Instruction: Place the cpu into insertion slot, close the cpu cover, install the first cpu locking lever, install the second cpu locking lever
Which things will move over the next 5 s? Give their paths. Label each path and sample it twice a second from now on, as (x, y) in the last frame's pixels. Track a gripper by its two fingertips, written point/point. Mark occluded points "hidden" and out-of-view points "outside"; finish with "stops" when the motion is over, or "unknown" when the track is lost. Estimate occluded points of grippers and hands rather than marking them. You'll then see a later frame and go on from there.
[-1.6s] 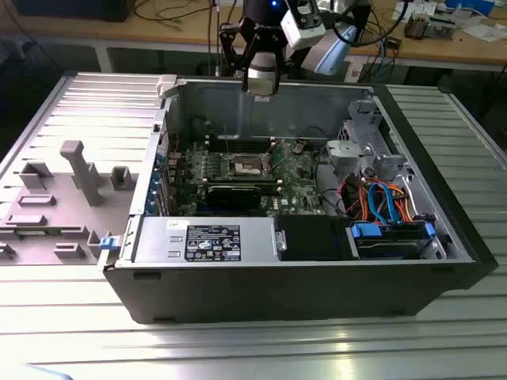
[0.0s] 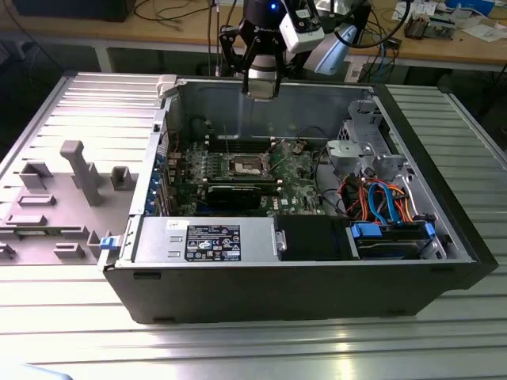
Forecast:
gripper: (273, 103)/(247, 100) (273, 104)/(247, 101) (274, 105)/(247, 102) (274, 106)/(248, 102) (274, 107)/(248, 102) (274, 107)/(248, 102) (274, 107)/(248, 102) (275, 107)/(249, 102) (275, 109)/(249, 103) (274, 113)/(249, 106) (274, 115)/(250, 108)

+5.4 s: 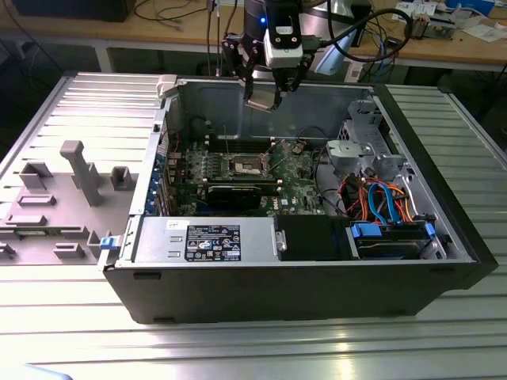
gripper: (274, 116)/(250, 108) (274, 116)/(250, 108) (275, 116)/(250, 108) (275, 117)/(251, 109) (275, 118)/(251, 109) (275, 118)/(251, 109) (275, 118)/(251, 109) (274, 119)/(251, 110) (273, 122)/(249, 113) (272, 125)/(249, 116) (271, 127)/(250, 117)

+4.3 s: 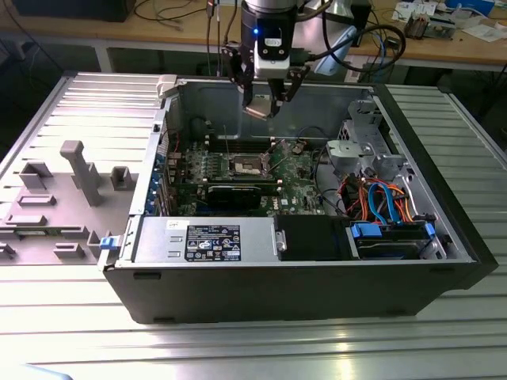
silver CPU chip: (260, 108) (260, 109) (260, 110) (260, 111) (260, 112) (258, 114) (257, 117) (256, 119) (256, 120) stops
gripper: (272, 124)/(249, 115) (271, 127)/(249, 117) (271, 127)/(250, 118) (271, 127)/(250, 118) (271, 129)/(250, 118) (270, 132)/(249, 121) (267, 134)/(247, 123) (267, 137)/(247, 125) (267, 137)/(247, 125) (266, 139)/(247, 127) (264, 141)/(246, 129)

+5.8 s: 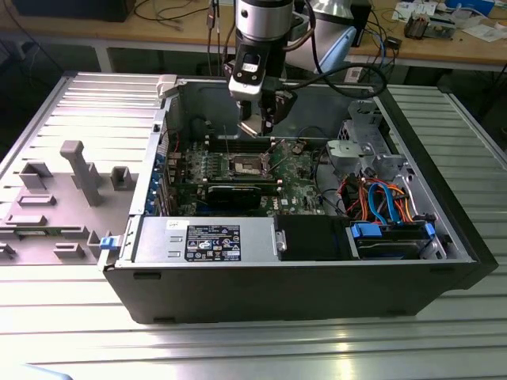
silver CPU chip: (254, 124) (254, 127) (253, 129) (253, 129) (253, 130) (253, 130) (253, 131) (253, 133) stops
gripper: (264, 143)/(246, 130) (263, 145)/(246, 132) (263, 146)/(246, 133) (263, 147)/(246, 133) (263, 147)/(246, 134) (263, 147)/(246, 134) (262, 150)/(247, 136) (261, 152)/(248, 137) (261, 153)/(249, 138) stops

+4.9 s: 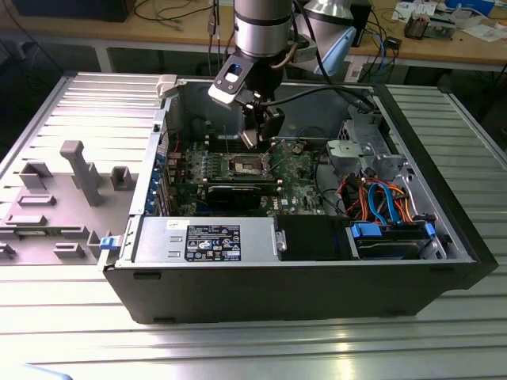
silver CPU chip: (253, 137) (253, 137) (253, 137) (253, 138) (253, 141) (253, 142) (252, 143) (251, 144) stops
gripper: (260, 156)/(250, 141) (260, 156)/(250, 141) (260, 156)/(250, 141) (260, 157)/(250, 142) (259, 160)/(251, 144) (257, 161)/(250, 145) (257, 162)/(250, 146) (256, 163)/(250, 147) (254, 164)/(249, 148) stops

